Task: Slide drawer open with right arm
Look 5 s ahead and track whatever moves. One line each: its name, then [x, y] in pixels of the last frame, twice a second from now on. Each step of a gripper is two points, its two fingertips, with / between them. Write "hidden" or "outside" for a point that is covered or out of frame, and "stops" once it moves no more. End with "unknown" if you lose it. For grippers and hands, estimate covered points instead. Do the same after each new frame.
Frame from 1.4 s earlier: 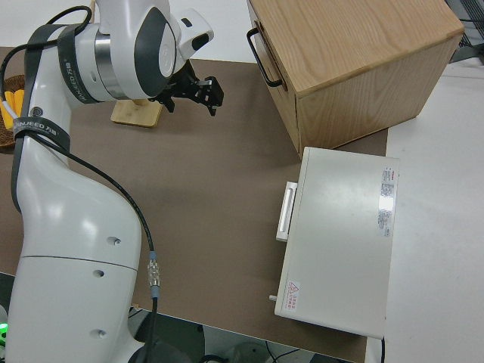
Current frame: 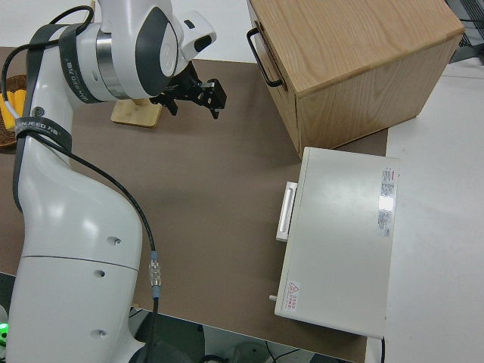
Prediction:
wooden drawer with black handle: [319, 48] [319, 48] [319, 48] [319, 48] [319, 48] [319, 48] [319, 48] [319, 48] [319, 48] [299, 57] [266, 70]
black robot gripper: [216, 118]/[175, 114] [221, 111]/[185, 115] [228, 95]/[201, 109] [232, 76]/[215, 98] [233, 57]/[225, 83] [242, 42]/[240, 71] [251, 38]/[251, 63] [254, 41]/[255, 58] [257, 44]/[258, 53] [237, 54]/[239, 60] [203, 67]/[206, 73]

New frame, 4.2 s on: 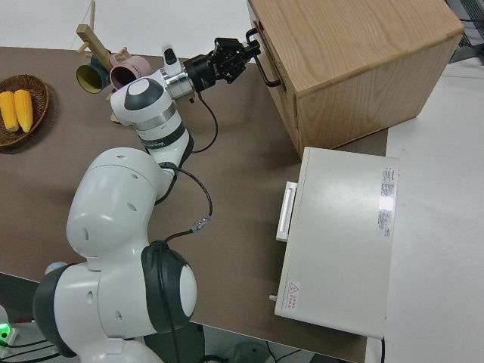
wooden drawer with black handle: [319, 48] [286, 62] [258, 74] [237, 83] [225, 88] stops
small green packet: hidden hidden [237, 95] [217, 105] [204, 110] stops
black robot gripper: [258, 45]/[259, 51] [224, 59]/[226, 65] [195, 71]/[197, 77] [174, 81]/[177, 87] [158, 86]/[162, 95] [149, 85]/[157, 100] [140, 84]/[151, 106] [130, 91]/[140, 114] [128, 97]/[127, 116] [133, 100]/[117, 114] [148, 103]/[121, 111]

